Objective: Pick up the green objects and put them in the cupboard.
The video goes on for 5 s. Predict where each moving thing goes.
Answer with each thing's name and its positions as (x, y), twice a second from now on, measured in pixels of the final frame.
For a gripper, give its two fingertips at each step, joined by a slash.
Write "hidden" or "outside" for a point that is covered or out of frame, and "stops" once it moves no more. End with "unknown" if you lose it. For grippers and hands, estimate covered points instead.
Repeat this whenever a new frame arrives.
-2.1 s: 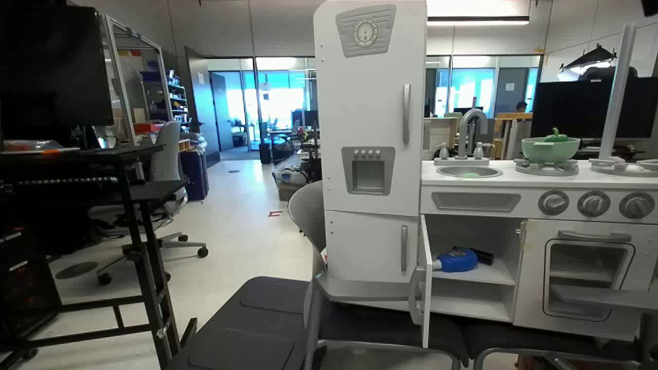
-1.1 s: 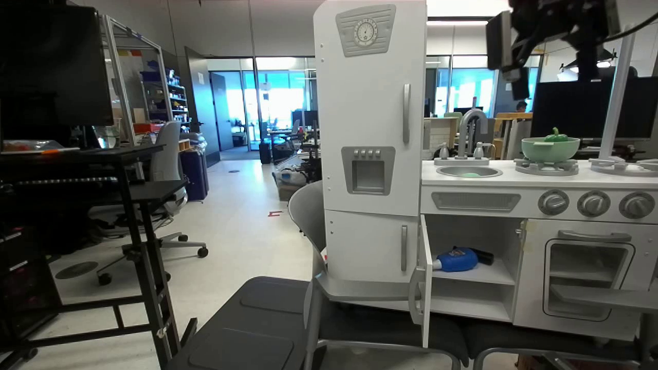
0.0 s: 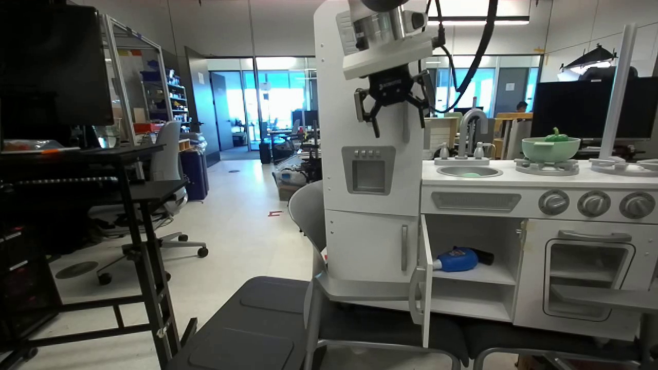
white toy fridge door: (370, 108) (370, 108) (370, 108) (371, 107) (372, 107) (371, 107) (369, 108) (362, 110) (343, 112) (304, 117) (283, 116)
gripper: (422, 126)/(381, 136) (408, 123)/(371, 133) (409, 119)/(372, 132) (420, 112)/(385, 128) (426, 109)/(397, 124) (426, 110)/(405, 120) (425, 110)/(403, 121) (416, 111)/(391, 120) (372, 104)/(344, 114) (321, 77)/(274, 90) (360, 46)/(315, 54)

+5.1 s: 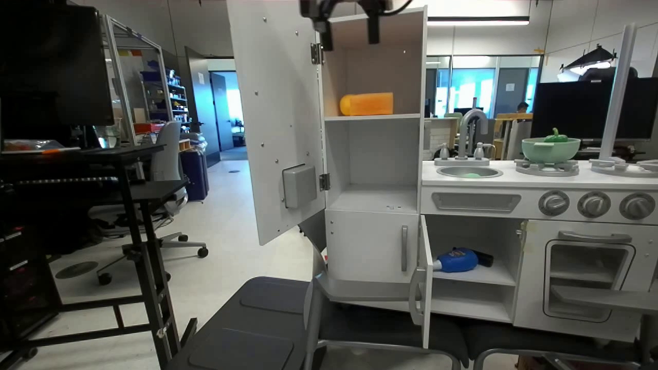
green plush ball: (470, 180) (470, 180) (470, 180) (470, 180) (470, 180) (470, 180) (470, 180) (470, 180) (467, 175) (462, 167) (460, 150)
gripper: (375, 44)/(333, 52) (488, 52)/(462, 61) (534, 101)/(510, 113) (537, 148)/(509, 162) (518, 171)/(484, 181) (493, 172)/(460, 180) (491, 172)/(458, 181) (495, 178)/(463, 186) (488, 179)/(463, 186) (476, 184)/(466, 187) (459, 155)/(453, 156)

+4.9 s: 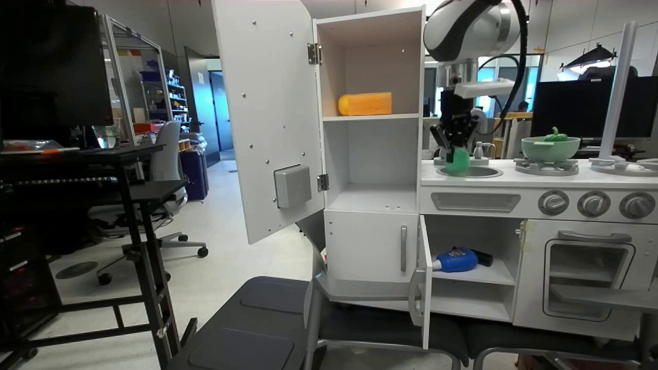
green plush ball: (458, 159) (475, 90) (447, 67) (402, 78) (379, 153) (374, 202) (361, 196) (355, 197) (360, 185) hidden hidden
gripper: (459, 162)/(453, 163) (470, 98)/(465, 98) (474, 41)/(470, 38) (397, 85)/(392, 82) (372, 169)/(367, 174) (373, 200)/(369, 208) (357, 192)/(353, 199) (350, 193)/(347, 200) (361, 185)/(359, 191) (366, 183)/(358, 202) (375, 164)/(364, 192)

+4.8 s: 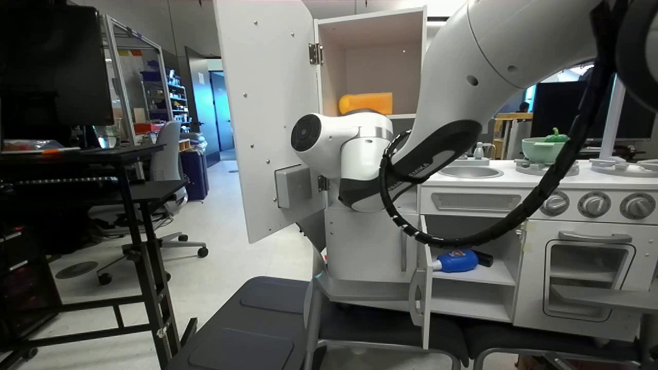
gripper: (370, 172)/(359, 199) (375, 161)/(363, 188) (355, 176)/(344, 204) (342, 162)/(332, 185) (365, 135)/(355, 147) (391, 68)/(389, 62) outside outside outside outside outside

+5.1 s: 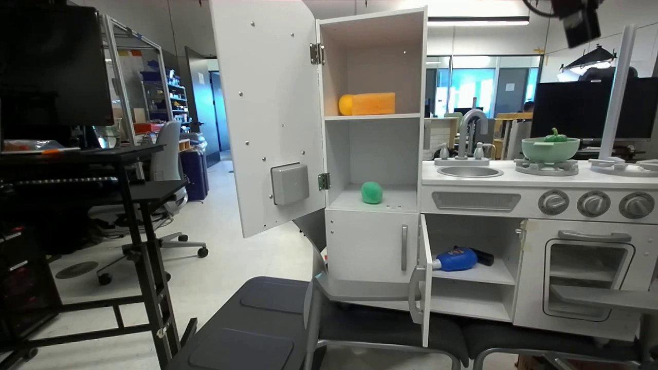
gripper: (593, 37)/(583, 42) (552, 123)/(518, 138) (538, 137)/(497, 151) (542, 113)/(499, 127) (563, 104)/(518, 118) (574, 113)/(530, 128) (583, 110)/(539, 124) (582, 121)/(539, 134) (581, 129)/(538, 141) stops

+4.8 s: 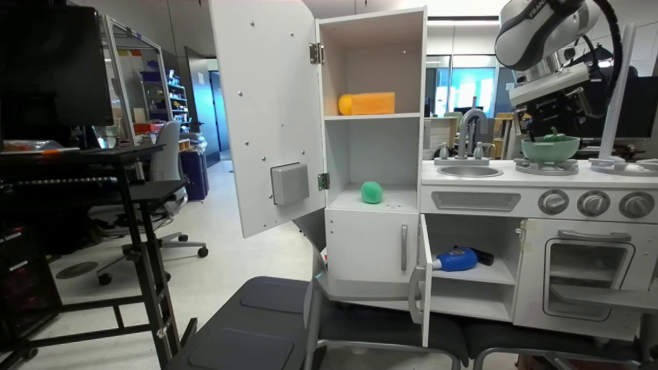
green toy bell pepper: (556, 141) (556, 141) (555, 140) (532, 131) (484, 119) (463, 87) (444, 62) (443, 92) (442, 121) (420, 182) (383, 227)
light green bowl: (550, 149) (553, 149) (553, 148) (542, 148) (525, 150) stops
gripper: (580, 132)/(538, 144) (577, 135)/(540, 145) (569, 138)/(545, 145) (545, 126)/(524, 132) (495, 114)/(476, 118) (463, 98)/(444, 101) (454, 51)/(436, 50) (453, 39)/(442, 31) (443, 88)/(436, 87) (418, 180)/(412, 197) (380, 225)/(371, 246)

